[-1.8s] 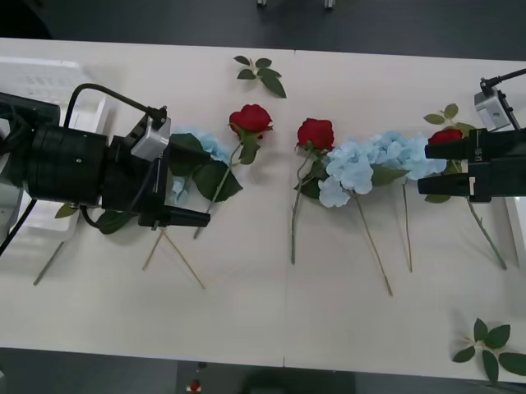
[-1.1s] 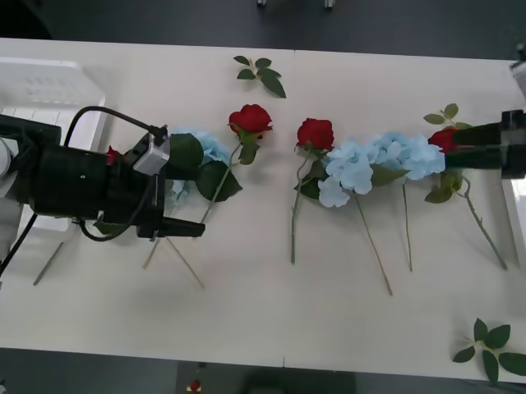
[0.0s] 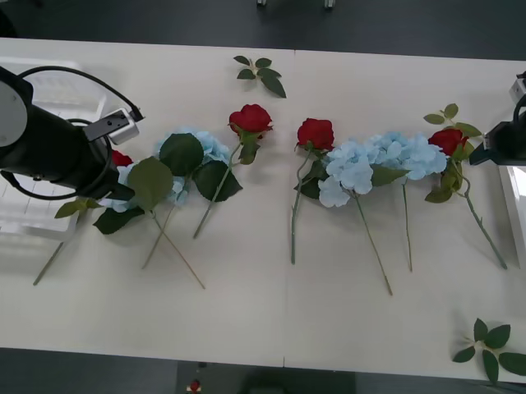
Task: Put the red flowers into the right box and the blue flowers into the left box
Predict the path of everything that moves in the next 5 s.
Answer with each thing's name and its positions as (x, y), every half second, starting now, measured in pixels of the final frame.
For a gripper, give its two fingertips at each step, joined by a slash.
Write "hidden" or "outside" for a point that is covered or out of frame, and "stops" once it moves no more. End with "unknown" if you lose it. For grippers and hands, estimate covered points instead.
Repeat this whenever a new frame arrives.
red rose: (462, 189) (462, 189) (459, 191) (458, 192) (459, 192) (475, 174) hidden hidden hidden hidden hidden
blue hydrangea: (143, 209) (143, 209) (143, 209) (143, 209) (151, 210) (159, 208) (160, 208) (157, 208) stops
left gripper: (133, 195)/(115, 156) (116, 187)/(99, 157) (111, 187)/(93, 161) (112, 191)/(93, 165) (119, 195)/(95, 171) (127, 195)/(101, 173) (128, 191)/(103, 171) (123, 188)/(99, 168) (112, 191)/(88, 169) (109, 194)/(87, 172) (106, 190)/(93, 177)
right gripper: (470, 160)/(485, 142) (457, 182)/(476, 166) (429, 195)/(465, 180) (427, 196)/(460, 184) (444, 194)/(454, 190) (466, 175)/(474, 171) outside outside outside outside (464, 173)/(491, 160)

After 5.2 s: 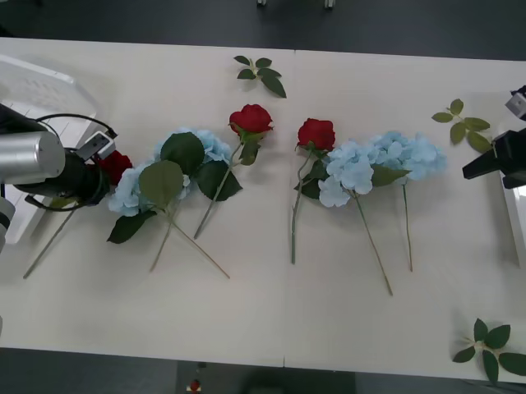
red rose: (81, 202) (78, 200) (59, 174) (44, 126) (26, 78) (8, 29) (4, 26) hidden hidden (2, 76) (49, 86)
left gripper: (104, 187)/(96, 180) (102, 185)/(96, 179) (81, 163)/(75, 157) (59, 133)/(53, 127) outside outside outside outside outside outside (67, 68)/(64, 62)
right gripper: (464, 173)/(491, 160) (422, 196)/(450, 184) (404, 199)/(430, 189) (433, 192)/(459, 175) (439, 169)/(449, 153) (444, 145)/(440, 130) (383, 156)/(382, 147) (383, 156)/(382, 147) (392, 152)/(391, 143) (394, 151)/(393, 143) (396, 145)/(395, 138)

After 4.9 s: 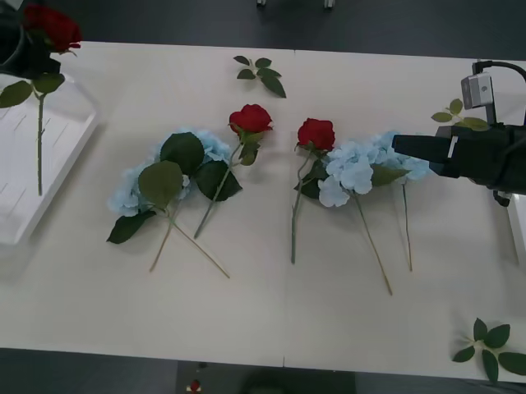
red rose: (41, 86) (81, 86) (149, 109) (216, 131) (288, 146) (345, 153) (352, 153) (356, 158) (412, 143) (519, 123) hidden
left gripper: (59, 69)/(56, 62) (99, 67)/(97, 60) (165, 99)/(163, 93) (231, 131)/(229, 126) (302, 145)/(300, 140) (362, 151)/(360, 145) (371, 155)/(367, 149) (372, 158)/(359, 140) (379, 165)/(349, 131) (343, 166)/(314, 121) (217, 163)/(201, 120)
right gripper: (394, 148)/(393, 140) (404, 133)/(403, 126) (392, 143)/(391, 136) (380, 153)/(379, 146) (367, 198)/(357, 187) (305, 209)/(312, 199) (298, 204)/(304, 197) (306, 201)/(309, 196) (366, 188)/(367, 183) (490, 151)/(491, 146) outside

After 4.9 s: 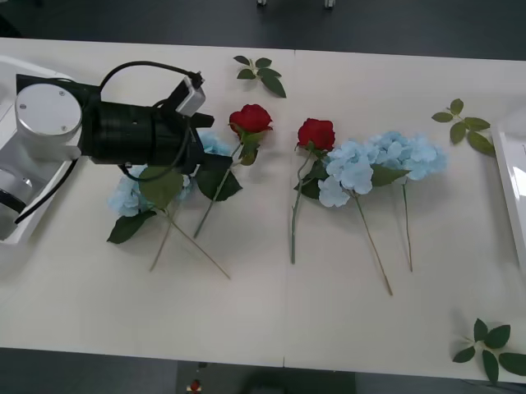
left gripper: (232, 163)/(214, 121) (158, 166)/(149, 120) (95, 162)/(82, 110) (89, 170)/(70, 127) (127, 173)/(103, 137) (137, 196)/(118, 164) (157, 207)/(143, 178) (182, 213)/(171, 187) (163, 214)/(178, 199) (159, 217)/(177, 205) (153, 219)/(174, 206)
right gripper: outside outside outside outside (512, 167)/(523, 163) (462, 186)/(489, 174) (422, 205)/(451, 194) (387, 223)/(414, 214) (380, 210)/(413, 207) (380, 209)/(413, 209) (400, 213)/(408, 212)

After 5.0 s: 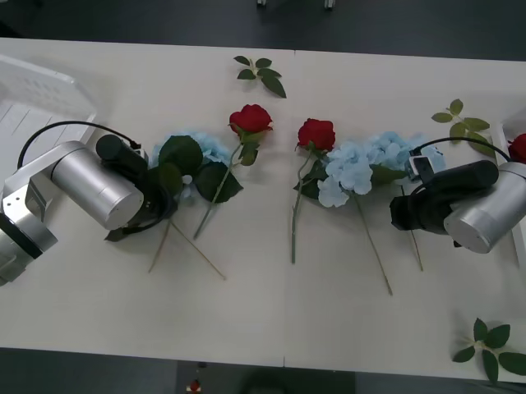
blue hydrangea: (155, 210) (143, 215) (150, 215) (112, 169) (74, 123) (41, 83) (21, 65) (7, 55) (3, 70) (6, 99) (11, 116)
blue hydrangea: (405, 180) (404, 154) (454, 43) (397, 46) (341, 48) (293, 48) (278, 44) (268, 42) stops
left gripper: (153, 219)/(174, 206) (151, 213)/(159, 210) (150, 209)/(158, 207) (113, 166)/(120, 163) (75, 122)/(81, 119) (44, 87)/(51, 84) outside outside outside outside outside
right gripper: (400, 213)/(408, 212) (403, 182)/(409, 181) (450, 95)/(453, 89) (389, 100)/(392, 94) (329, 104)/(332, 98) (276, 106)/(279, 99) (251, 98)/(254, 91) (236, 94)/(238, 88) stops

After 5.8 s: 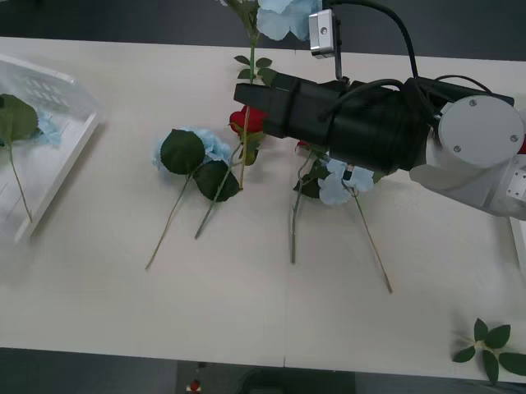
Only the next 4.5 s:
left gripper: outside outside outside (119, 97)/(133, 87) (139, 107)/(156, 92) (159, 116)/(179, 97) (192, 141)/(211, 122) (236, 152)/(249, 135) (252, 156)/(265, 140) (259, 157)/(268, 145)

